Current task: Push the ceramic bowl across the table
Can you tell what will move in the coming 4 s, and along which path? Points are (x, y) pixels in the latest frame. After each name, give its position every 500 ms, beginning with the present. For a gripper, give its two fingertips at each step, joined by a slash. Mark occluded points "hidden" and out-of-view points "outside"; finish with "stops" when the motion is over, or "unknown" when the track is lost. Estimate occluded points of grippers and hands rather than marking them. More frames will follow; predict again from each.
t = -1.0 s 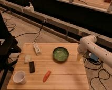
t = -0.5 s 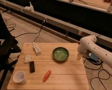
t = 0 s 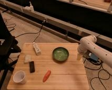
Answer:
green ceramic bowl: (61, 54) (61, 54) (61, 54) (61, 54) (61, 54) (57, 54) (52, 53) (46, 53) (40, 53)
white bottle: (37, 49) (37, 49) (37, 49) (37, 49) (37, 49) (37, 49) (37, 49) (35, 49) (32, 49)
robot's right gripper: (78, 61)/(78, 51) (78, 61)/(78, 51) (78, 58)/(78, 54) (75, 56)/(75, 56) (71, 58)/(71, 57) (66, 58)/(66, 57) (61, 57)/(61, 57) (56, 58)/(56, 57) (50, 58)/(49, 57)

